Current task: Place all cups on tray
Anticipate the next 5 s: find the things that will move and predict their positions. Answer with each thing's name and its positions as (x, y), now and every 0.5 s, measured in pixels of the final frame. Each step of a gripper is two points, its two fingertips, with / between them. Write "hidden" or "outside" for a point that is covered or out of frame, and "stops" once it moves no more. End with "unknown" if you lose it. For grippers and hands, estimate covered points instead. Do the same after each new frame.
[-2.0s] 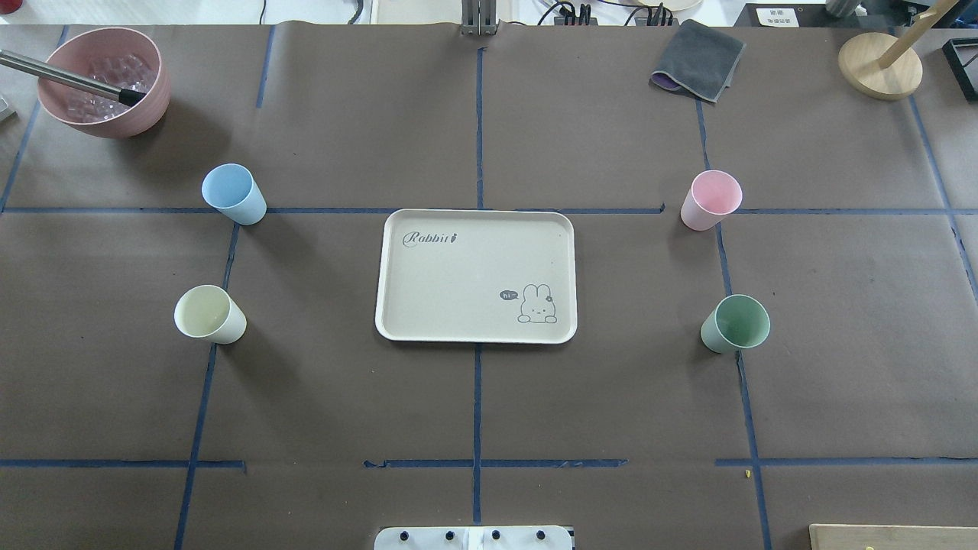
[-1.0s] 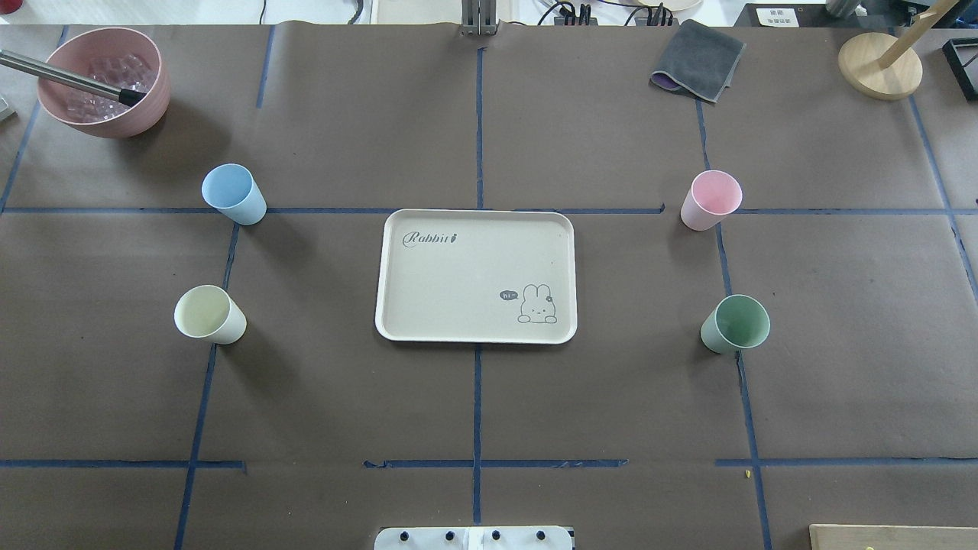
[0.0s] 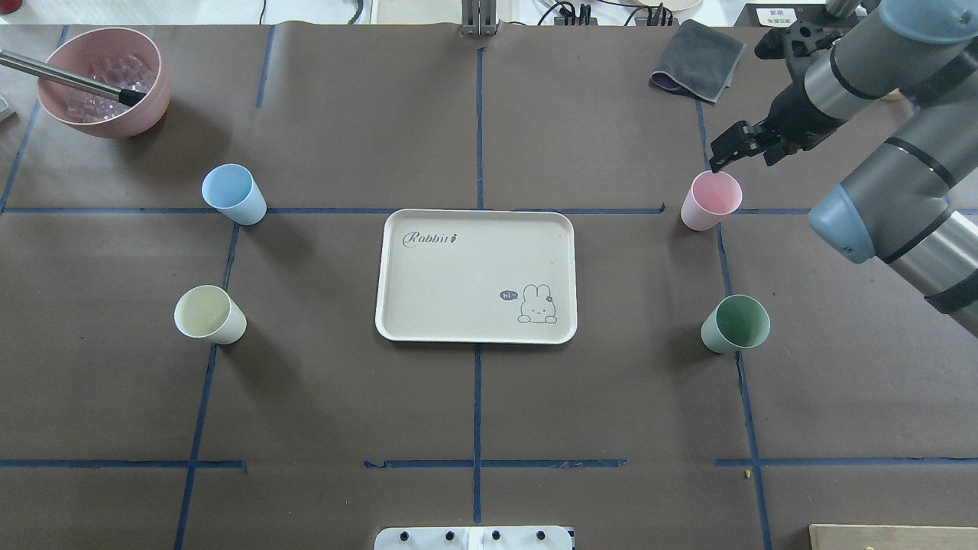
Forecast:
pink cup: (711, 200) (711, 200) (711, 200) (697, 195) (627, 182) (555, 212) (537, 229) stops
robot's left gripper: outside outside outside outside outside outside outside outside outside/(45, 181) (95, 227)/(157, 229) (129, 278)/(191, 278)
robot's right gripper: (714, 168)/(764, 161) (701, 181)/(750, 173) (707, 193)/(754, 184) (712, 194)/(724, 192) (650, 183)/(652, 183) (570, 214)/(571, 214) (550, 229)/(571, 232) (598, 180)/(656, 184) (751, 150)/(806, 141) (851, 173)/(899, 155) (860, 178)/(908, 160)

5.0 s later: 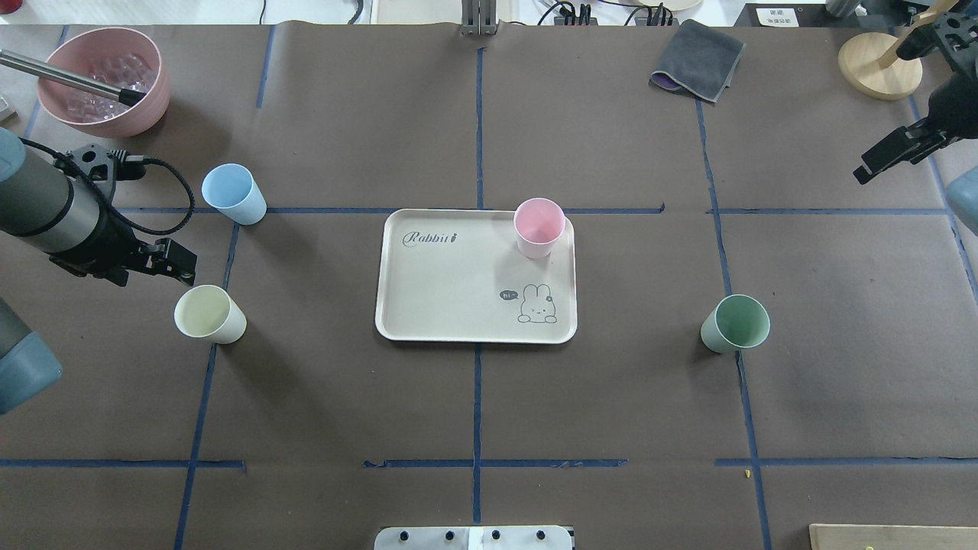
pale yellow cup: (209, 315) (209, 315) (209, 315) (231, 300) (305, 264) (397, 293) (408, 304) stops
robot's left gripper: (128, 279)/(190, 280) (149, 317)/(210, 317) (161, 328)/(212, 326) (200, 302)/(202, 302) (280, 274)/(282, 273) (375, 305)/(377, 304) (385, 315)/(391, 313) (320, 300)/(368, 286) (216, 282)/(285, 275) (206, 283)/(275, 276) (206, 285)/(276, 278)
robot's right gripper: (860, 178)/(908, 160) (860, 178)/(909, 160) (860, 178)/(909, 160) (860, 178)/(908, 160) (860, 178)/(908, 160) (860, 178)/(909, 160) (860, 179)/(909, 160) (836, 182)/(889, 168) (770, 240)/(830, 232) (743, 290)/(800, 284) (741, 318)/(796, 311)

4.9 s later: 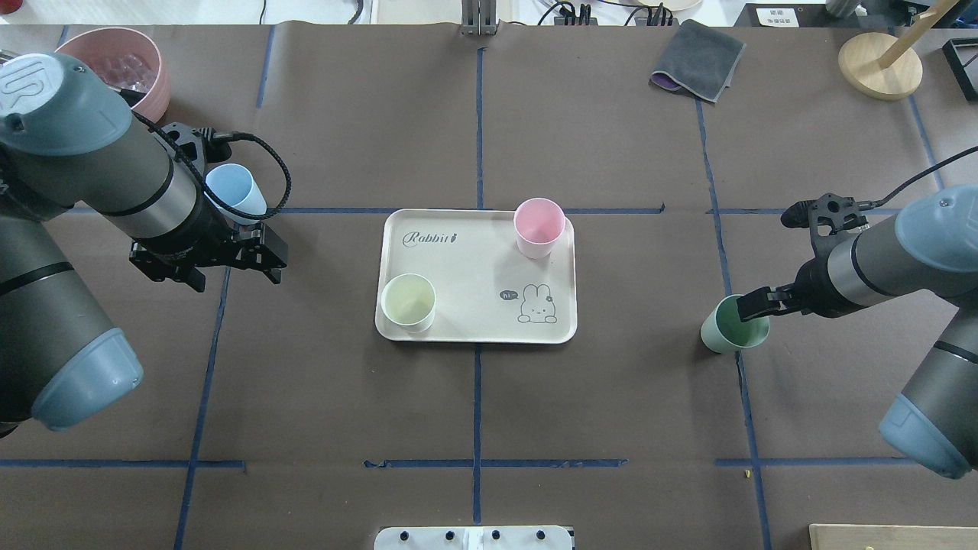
green cup: (735, 324) (725, 323) (690, 312) (637, 308) (585, 304) (538, 301) stops
robot's left gripper: (206, 285)/(275, 278) (207, 286)/(276, 278) (208, 286)/(277, 279) (208, 287)/(277, 280) (209, 286)/(278, 280) (210, 287)/(279, 280) (208, 285)/(277, 278) (178, 248)/(247, 245) (134, 207)/(202, 207) (150, 198)/(212, 194) (158, 195)/(216, 187)
robot's right gripper: (743, 313)/(799, 307) (740, 324)/(769, 320) (710, 311)/(712, 311) (609, 298)/(610, 299) (559, 300)/(561, 301) (555, 307)/(568, 311) (568, 256)/(622, 266) (701, 198)/(760, 197) (843, 199)/(897, 186) (877, 210)/(929, 194) (877, 211)/(930, 194)

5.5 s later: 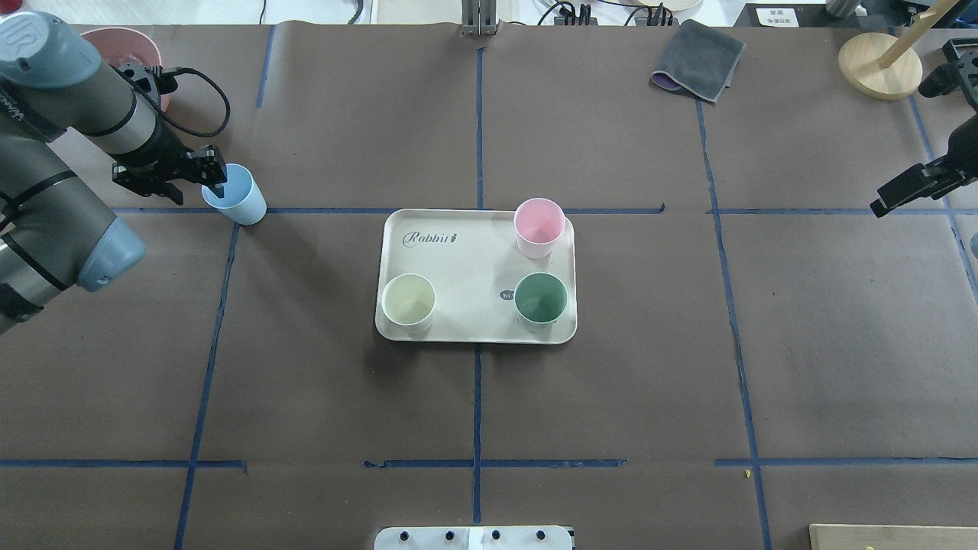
blue cup: (234, 194) (265, 187) (296, 181) (363, 201) (424, 225) stops
robot's left gripper: (177, 200)/(223, 192) (210, 200)/(212, 199) (252, 181)/(254, 180) (356, 217)/(357, 217) (401, 232)/(402, 231) (388, 237)/(414, 227) (280, 238)/(342, 226) (54, 207)/(118, 220) outside outside outside
robot's right gripper: (877, 211)/(929, 194) (877, 211)/(929, 194) (877, 211)/(929, 194) (877, 211)/(930, 194) (877, 211)/(930, 194) (877, 211)/(930, 195) (881, 215)/(933, 199) (885, 219)/(937, 202) (888, 221)/(939, 203) (910, 215)/(963, 197) outside

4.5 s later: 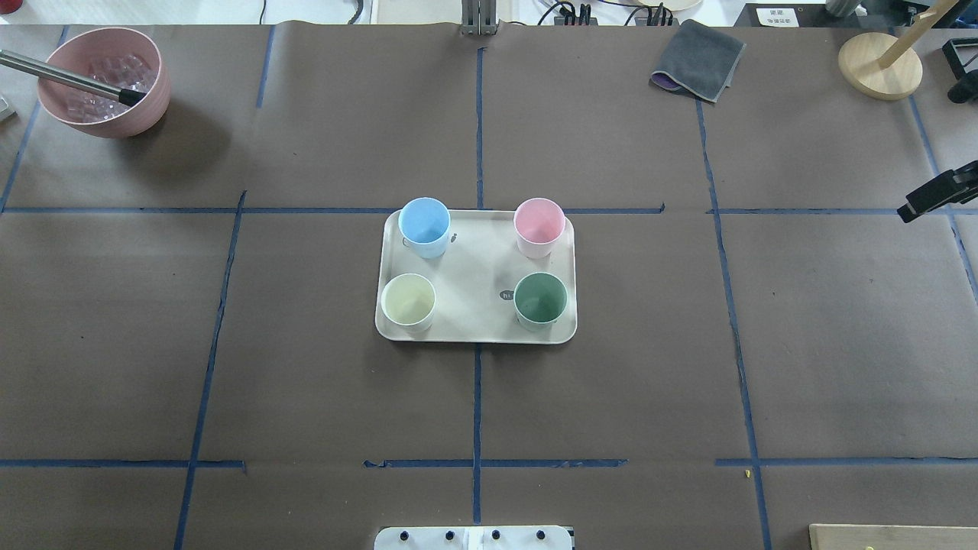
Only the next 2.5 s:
robot's right gripper: (905, 217)/(957, 199) outside outside stops

